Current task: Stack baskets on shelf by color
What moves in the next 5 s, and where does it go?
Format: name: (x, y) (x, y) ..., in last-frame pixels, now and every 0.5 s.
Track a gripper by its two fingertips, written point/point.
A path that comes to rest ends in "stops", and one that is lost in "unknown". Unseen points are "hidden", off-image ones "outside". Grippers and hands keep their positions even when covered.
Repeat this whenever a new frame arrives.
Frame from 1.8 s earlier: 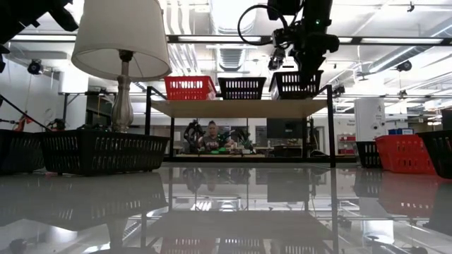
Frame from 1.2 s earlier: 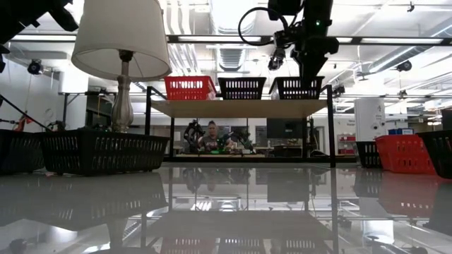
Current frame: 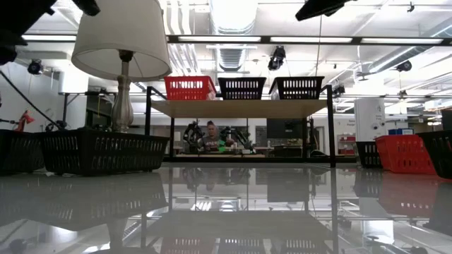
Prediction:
black slotted basket: (102, 152) (102, 152) (102, 152) (102, 152) (102, 152) (102, 151) (121, 120) (174, 50) (216, 22) (227, 42) (234, 51)
robot's left gripper: outside outside outside (87, 86)/(87, 86) (80, 103)/(72, 103) (78, 135)/(57, 135) (83, 125)/(83, 125) outside outside (229, 26)/(229, 26) (238, 30)/(238, 30)
robot's right gripper: (300, 17)/(297, 20) (296, 3)/(294, 5) (293, 10)/(293, 11) (295, 21)/(295, 21) (297, 26)/(296, 27) (297, 28)/(297, 29) (299, 32)/(299, 32) (307, 32)/(307, 32) (320, 34)/(320, 34) (329, 36)/(328, 37) (328, 37)/(327, 38)

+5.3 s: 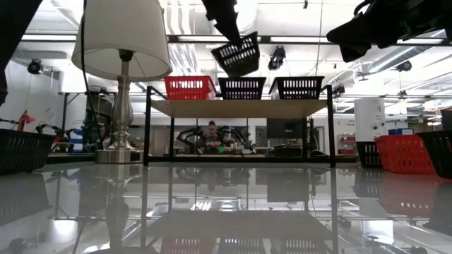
black slotted basket: (237, 56) (239, 66) (240, 69) (241, 73) (242, 77) (242, 77) (242, 77) (242, 78) (242, 80) (241, 83) (241, 85)
robot's left gripper: (241, 39)/(241, 39) (244, 50)/(244, 50) (243, 51)/(244, 52) (237, 39)/(238, 39) outside outside outside outside outside outside (164, 20)/(162, 14)
robot's right gripper: (328, 37)/(327, 38) (329, 40)/(328, 40) (329, 41)/(329, 41) (330, 43)/(329, 43) (315, 34)/(314, 34) (270, 15)/(270, 15) (249, 52)/(249, 52) (249, 62)/(249, 62) (250, 58)/(250, 58) (254, 55)/(254, 55) (284, 27)/(284, 28)

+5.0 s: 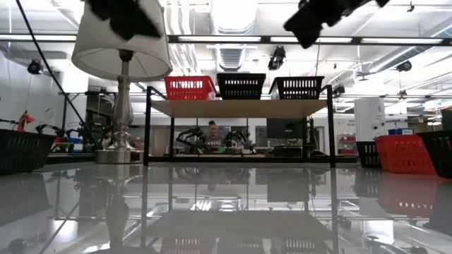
black slotted basket: (14, 152) (14, 152) (14, 152) (14, 152) (25, 151) (72, 91) (138, 43) (192, 35) (224, 48) (234, 61) (238, 73)
robot's left gripper: (164, 20)/(162, 14) (35, 109)/(36, 108) (33, 113)/(38, 112) (45, 132)/(53, 132) (45, 141)/(45, 141) (53, 68)/(53, 67) outside (204, 2)/(204, 2) (234, 24)/(234, 24) (241, 45)/(241, 45) (244, 48)/(245, 48)
robot's right gripper: (284, 27)/(284, 28) (300, 17)/(300, 18) (305, 11)/(304, 11) (309, 7)/(308, 8) (310, 8)/(309, 9) (311, 11)/(310, 11) (323, 25)/(322, 26) (336, 42)/(335, 43) (341, 34)/(340, 35) stops

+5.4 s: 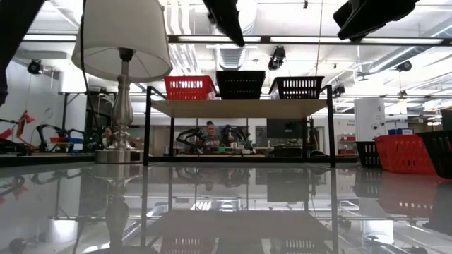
red slotted basket: (412, 154) (412, 154) (412, 154) (412, 154) (412, 154) (412, 154) (412, 154) (412, 154) (399, 150) (338, 116) (247, 45)
robot's left gripper: (244, 38)/(245, 37) outside outside outside outside outside outside outside outside outside outside
robot's right gripper: (342, 37)/(341, 37) (340, 37)/(339, 38) (328, 52)/(328, 53) (387, 96)/(387, 96) (387, 94)/(395, 95) (381, 121)/(400, 118) (376, 141)/(393, 135) (382, 152)/(393, 147) (385, 152)/(387, 151) (343, 108)/(344, 108) outside

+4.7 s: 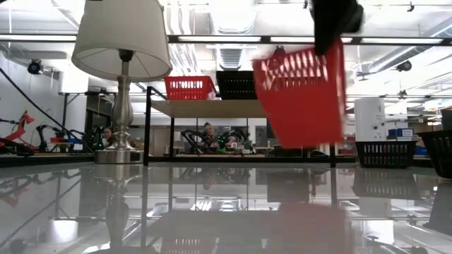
red slotted basket: (302, 94) (210, 12) (198, 19) (194, 52) (194, 64) (194, 67) (194, 84) stops
robot's right gripper: (322, 60)/(322, 61) outside (214, 4)/(214, 4) (204, 44)/(204, 44) (203, 58)/(203, 58) (205, 60)/(205, 60) (204, 59)/(206, 58) (211, 30)/(212, 30) (229, 26)/(229, 26) (195, 34)/(195, 34) (180, 65)/(180, 65)

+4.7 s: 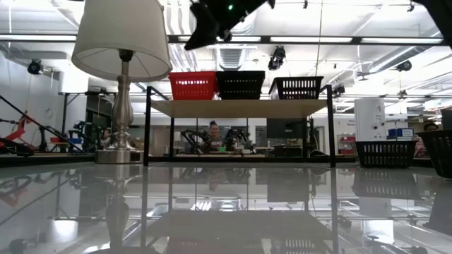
robot's right gripper: (188, 47)/(188, 47) (174, 74)/(174, 74) (170, 66)/(170, 66) (181, 36)/(181, 36) (262, 31)/(262, 31) outside outside outside outside outside outside

